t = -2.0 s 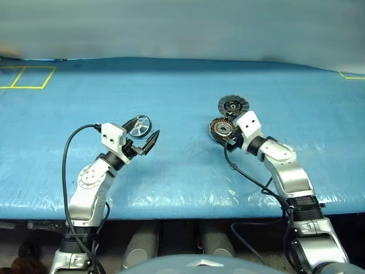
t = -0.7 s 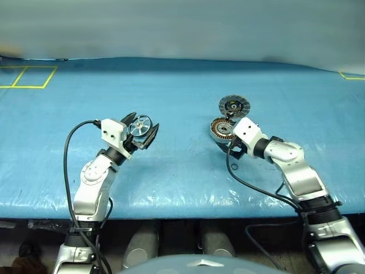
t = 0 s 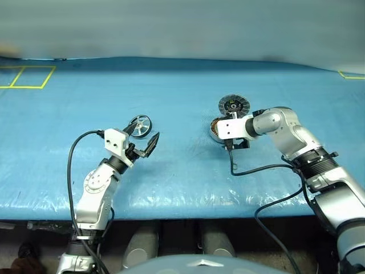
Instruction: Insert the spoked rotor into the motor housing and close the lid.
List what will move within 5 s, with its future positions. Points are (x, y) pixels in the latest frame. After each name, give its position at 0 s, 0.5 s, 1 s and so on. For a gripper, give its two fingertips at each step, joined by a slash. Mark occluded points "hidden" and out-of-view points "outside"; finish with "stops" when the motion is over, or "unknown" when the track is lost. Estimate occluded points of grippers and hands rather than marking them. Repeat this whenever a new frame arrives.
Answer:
motor housing with copper coils: (223, 131) (222, 131) (223, 131) (212, 136) (188, 154) (180, 160) stops
round motor lid: (234, 106) (234, 106) (235, 106) (224, 111) (192, 127) (181, 134) (175, 132) (178, 134) stops
left gripper: (137, 122)/(159, 132) (137, 120)/(159, 131) (137, 120)/(159, 131) (134, 121)/(156, 131) (130, 120)/(152, 130) (129, 122)/(152, 132) (129, 122)/(152, 132) (131, 122)/(153, 132) (137, 129)/(159, 140) (147, 140)/(165, 156) (156, 151)/(172, 171)
right gripper: (222, 146)/(226, 118) (228, 149)/(229, 119) (226, 140)/(228, 122) (213, 138)/(218, 128) (189, 153)/(196, 147) (180, 159)/(186, 154) (184, 165)/(175, 146) (189, 168)/(186, 137) (226, 170)/(240, 150) (227, 170)/(237, 155) (227, 170)/(235, 160)

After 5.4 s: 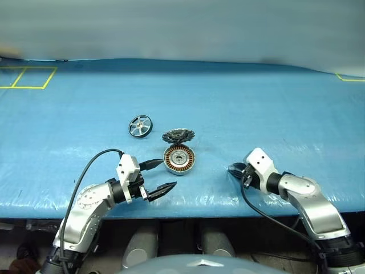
small metal ring: (232, 168) (211, 164) (186, 160) (180, 160) stops
left gripper: (164, 160)/(177, 183) (162, 159)/(176, 180) (160, 157)/(175, 177) (156, 155)/(171, 175) (154, 156)/(170, 175) stops
right gripper: (228, 170)/(233, 164) (208, 168)/(212, 160) (184, 165)/(186, 155) (178, 163)/(179, 155) (176, 162)/(178, 154) (175, 162)/(177, 152) (173, 163)/(176, 151) (172, 163)/(176, 150) (173, 160)/(175, 153) (174, 159)/(175, 154) (176, 157)/(177, 154)

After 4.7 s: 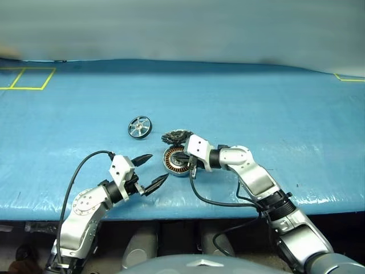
right gripper: (175, 158)/(175, 155) (177, 156)/(178, 154) (178, 157)/(179, 154) (178, 157)/(179, 154) (176, 159)/(177, 157) (176, 159)/(177, 157) (177, 159)/(177, 156) (177, 159)/(177, 156) (178, 158)/(178, 156) (182, 157)/(182, 155) (181, 157)/(181, 155)

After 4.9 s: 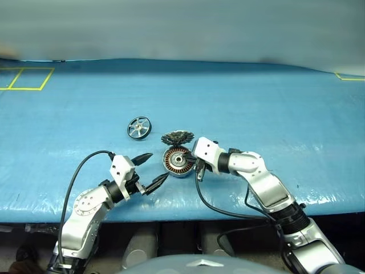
left gripper: (153, 154)/(169, 173) (152, 155)/(168, 174) (152, 155)/(168, 174) (146, 152)/(163, 169) (131, 138)/(148, 152) (121, 122)/(131, 135) (117, 120)/(119, 136) (116, 119)/(115, 136) (126, 119)/(125, 134) (132, 119)/(130, 133) (135, 121)/(133, 135)
right gripper: (182, 156)/(182, 154) (178, 158)/(179, 156) (177, 159)/(178, 156) (179, 156)/(180, 154) (182, 153)/(183, 151) (183, 156)/(184, 154) (184, 155)/(184, 153) (193, 155)/(193, 154) stops

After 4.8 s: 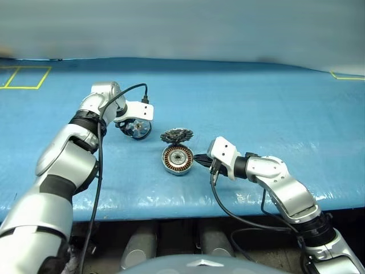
spoked rotor: (139, 128) (139, 129) (138, 130) (132, 142) (135, 155) (149, 158) (162, 154) (169, 152) (174, 152) (177, 154) (179, 157)
left gripper: (134, 120)/(132, 135) (136, 123)/(134, 135) (136, 126)/(135, 136) (129, 138)/(128, 148) (131, 150)/(131, 161) (145, 151)/(146, 164) (158, 148)/(158, 161) (165, 146)/(164, 159) (169, 146)/(169, 158) (171, 143)/(169, 159) (173, 139)/(171, 158)

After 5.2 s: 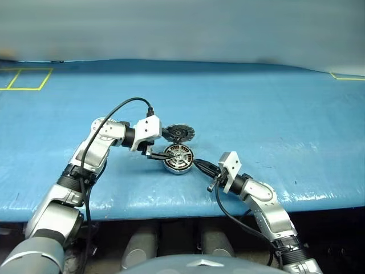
round motor lid: (179, 134) (178, 135) (174, 134) (173, 135) (173, 135) (172, 137) (172, 147) (172, 157) stops
left gripper: (175, 137)/(174, 156) (157, 148)/(162, 169) (153, 147)/(163, 164) (149, 148)/(161, 162) (139, 145)/(153, 158) (130, 145)/(146, 156) (132, 143)/(147, 154) (133, 142)/(148, 153) (140, 146)/(154, 158) (144, 150)/(157, 163) (141, 153)/(154, 167)
right gripper: (192, 161)/(193, 159) (186, 158)/(188, 155) (177, 155)/(179, 153) (183, 149)/(184, 147) (188, 134)/(189, 132) (178, 123)/(180, 122) (174, 138)/(175, 136) (169, 153)/(171, 151) (164, 161)/(172, 147) (161, 165)/(173, 145) (165, 162)/(174, 145)

